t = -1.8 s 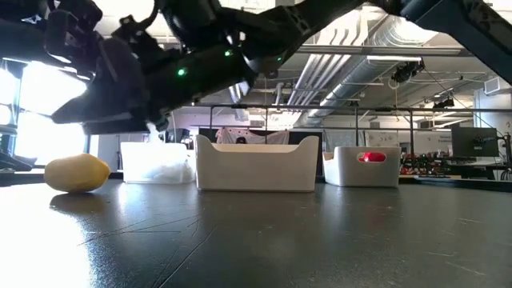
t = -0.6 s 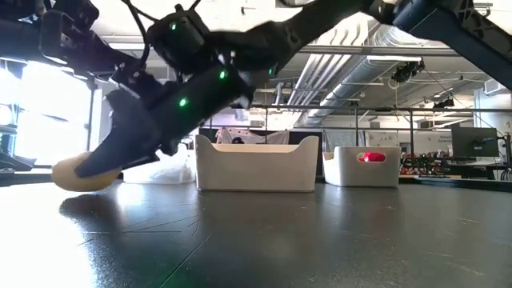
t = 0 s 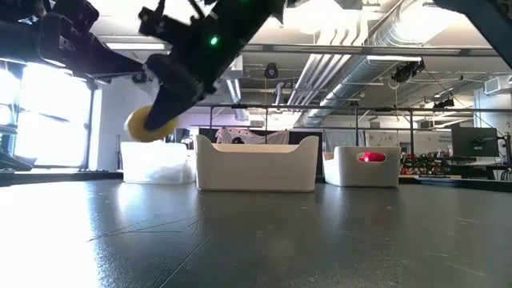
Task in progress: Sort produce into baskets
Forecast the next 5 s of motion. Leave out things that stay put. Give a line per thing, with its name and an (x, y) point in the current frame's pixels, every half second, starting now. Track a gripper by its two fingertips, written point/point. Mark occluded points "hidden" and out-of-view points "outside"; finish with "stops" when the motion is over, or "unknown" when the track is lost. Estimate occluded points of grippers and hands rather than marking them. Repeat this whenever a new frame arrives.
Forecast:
yellow lemon: (151, 123) (194, 106) (226, 129) (258, 152) hidden hidden hidden hidden hidden hidden hidden
left gripper: (145, 66)/(143, 70) (146, 66)/(144, 70) (146, 64)/(144, 69) (146, 62)/(145, 67) (146, 62)/(145, 66) (146, 62)/(145, 66) (143, 54)/(141, 59) (133, 47)/(132, 51) (131, 58)/(130, 63) (132, 58)/(131, 63) (133, 62)/(133, 67)
right gripper: (147, 128)/(158, 123) (191, 112)/(200, 107) (222, 134)/(232, 130) (254, 156)/(263, 153) (257, 161)/(265, 156) (258, 158)/(263, 155) (257, 136)/(261, 136) (295, 107)/(299, 108) (346, 90)/(350, 92) (368, 80)/(372, 83) (382, 78)/(384, 81)

